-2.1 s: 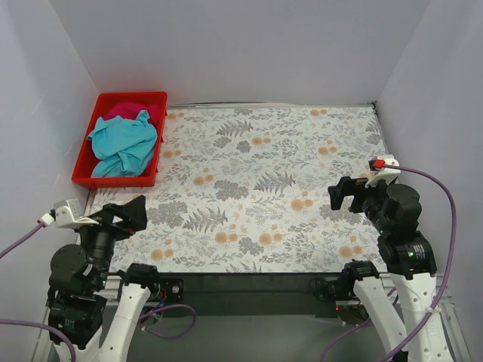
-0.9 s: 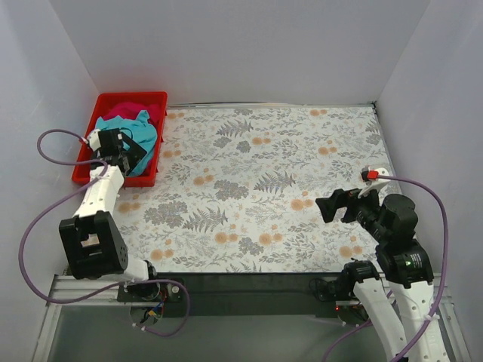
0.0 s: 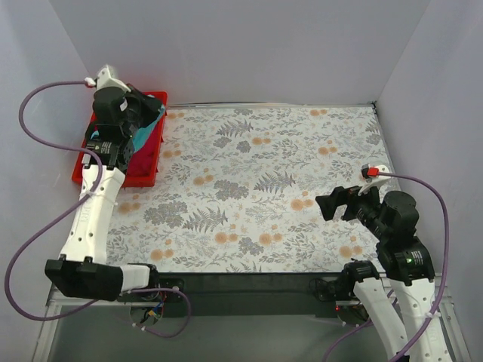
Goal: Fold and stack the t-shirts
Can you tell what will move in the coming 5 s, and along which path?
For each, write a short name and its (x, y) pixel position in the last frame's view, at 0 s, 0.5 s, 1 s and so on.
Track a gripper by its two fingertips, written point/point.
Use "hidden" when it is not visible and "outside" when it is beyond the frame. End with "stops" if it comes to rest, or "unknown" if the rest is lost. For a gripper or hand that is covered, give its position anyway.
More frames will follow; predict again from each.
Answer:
turquoise t-shirt: (128, 132) (168, 158) (208, 185) (240, 206) (240, 206) (240, 206) (239, 206) (239, 201) (244, 174) (249, 146) (218, 225)
robot's left gripper: (159, 101)/(161, 99) (248, 73)/(250, 72) (190, 179)/(200, 175) (204, 196)/(225, 193) (237, 198)/(253, 199) (238, 200)/(242, 200) (220, 181)/(224, 180) (205, 189)/(208, 189) (202, 124)/(205, 123) (186, 108)/(190, 107) (157, 179)/(160, 177)
robot's right gripper: (316, 196)/(344, 189) (321, 187)/(350, 180) (316, 192)/(344, 183) (302, 204)/(323, 201) (300, 211)/(321, 210) (296, 211)/(316, 210) (281, 203)/(297, 200) (271, 197)/(279, 196) (288, 139)/(289, 139) (294, 163)/(296, 162) (272, 241)/(287, 230)

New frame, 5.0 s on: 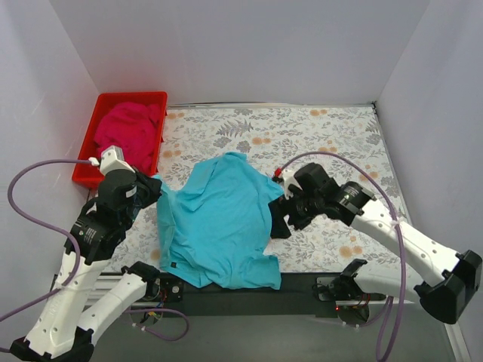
turquoise t-shirt: (218, 225) (218, 225) (230, 224) (250, 224) (254, 224) (254, 224) (252, 226) (247, 231) (247, 235) (252, 235) (257, 231)
robot's left gripper: (158, 181)/(161, 179) (159, 192)/(162, 190) (159, 189)/(162, 187) (173, 192)/(176, 190) (171, 203)/(174, 202) (171, 204)/(174, 203) (172, 204)/(175, 202) (170, 181)/(173, 180) (171, 219)/(173, 218) (172, 224)/(174, 223) (171, 227)/(174, 225)
robot's right gripper: (271, 235)/(287, 224) (269, 197)/(286, 189) (301, 196)/(303, 195) (311, 204)/(328, 205) (272, 177)/(284, 172) (260, 176)/(271, 169) (266, 170)/(267, 169) (299, 166)/(304, 164) (295, 210)/(311, 208) (303, 197)/(319, 195) (331, 203)/(333, 204)

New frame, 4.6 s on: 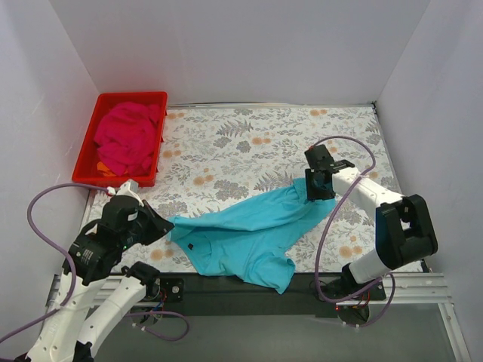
turquoise t-shirt: (254, 235) (257, 230) (260, 228) (257, 235) (257, 236) (257, 236) (257, 236) (257, 232) (253, 187) (245, 138) (244, 172)
robot's left gripper: (171, 225)/(174, 224) (171, 227)/(174, 226) (170, 223)/(172, 221) (185, 239)/(187, 238) (185, 239)/(187, 238) (185, 240)/(187, 238) (183, 241)/(185, 239) (180, 236)/(183, 234) (179, 127)/(183, 125) (112, 67)/(116, 66) (63, 94)/(67, 95)
robot's right gripper: (313, 199)/(323, 198) (323, 194)/(325, 195) (329, 183)/(331, 184) (320, 192)/(335, 199) (300, 197)/(315, 198) (297, 194)/(312, 196) (300, 197)/(309, 198) (310, 190)/(311, 190) (356, 121)/(358, 122) (420, 83)/(422, 84) (442, 99)/(445, 99)

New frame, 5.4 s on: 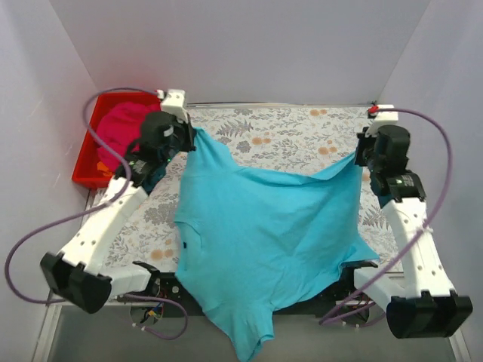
turquoise t-shirt: (262, 232) (263, 229) (264, 216) (264, 207) (265, 211) (267, 217) (268, 221) stops
robot's left gripper: (193, 130)/(196, 131) (191, 146)/(194, 146) (198, 124)/(200, 124) (196, 139)/(199, 139) (194, 149)/(196, 149) (193, 165)/(196, 164) (194, 191)/(197, 190) (196, 215)/(199, 213) (188, 201)/(203, 189) (187, 180)/(198, 173) (189, 179)/(198, 174)
robot's right gripper: (360, 146)/(362, 146) (345, 167)/(346, 167) (344, 146)/(345, 146) (347, 146)/(349, 146) (354, 148)/(355, 148) (360, 153)/(361, 154) (359, 170)/(361, 170) (354, 190)/(360, 193) (348, 170)/(361, 175) (344, 171)/(354, 175) (342, 169)/(352, 172)

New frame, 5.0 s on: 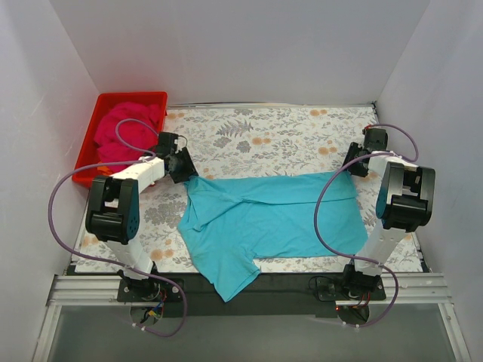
turquoise t-shirt: (269, 222) (269, 222) (269, 216) (269, 214) (269, 214) (270, 211) (270, 197) stops
robot's left gripper: (189, 179)/(198, 174) (192, 180)/(194, 179) (190, 171)/(192, 170) (189, 167)/(194, 162) (186, 169)/(196, 162) (190, 165)/(192, 163) (191, 151)/(194, 150) (190, 138)/(207, 133) (223, 164)/(232, 163) (231, 166)/(237, 165) (237, 170)/(239, 170)
robot's right gripper: (342, 169)/(351, 172) (345, 172)/(346, 172) (354, 171)/(355, 172) (354, 171)/(355, 172) (353, 171)/(355, 172) (354, 169)/(355, 170) (355, 158)/(356, 158) (350, 147)/(368, 156) (327, 176)/(346, 184) (313, 191)/(332, 196) (313, 193)/(332, 198)

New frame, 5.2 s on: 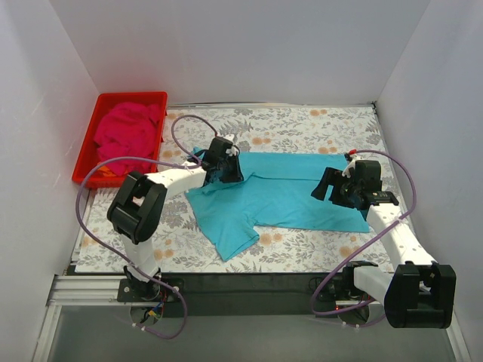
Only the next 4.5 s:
robot's left gripper: (242, 180)/(245, 179) (232, 180)/(246, 178) (202, 181)/(215, 177) (194, 184)/(207, 179) (187, 195)/(199, 187) (190, 226)/(201, 219) (195, 222)/(205, 216) (198, 219)/(201, 217) (194, 220)/(197, 219) (193, 221)/(196, 220)
robot's right gripper: (313, 193)/(332, 198) (313, 193)/(332, 198) (319, 200)/(337, 206) (334, 197)/(351, 206) (346, 200)/(366, 210) (358, 209)/(376, 221) (357, 212)/(375, 224) (358, 213)/(376, 225) (362, 220)/(378, 233) (366, 224)/(374, 231)

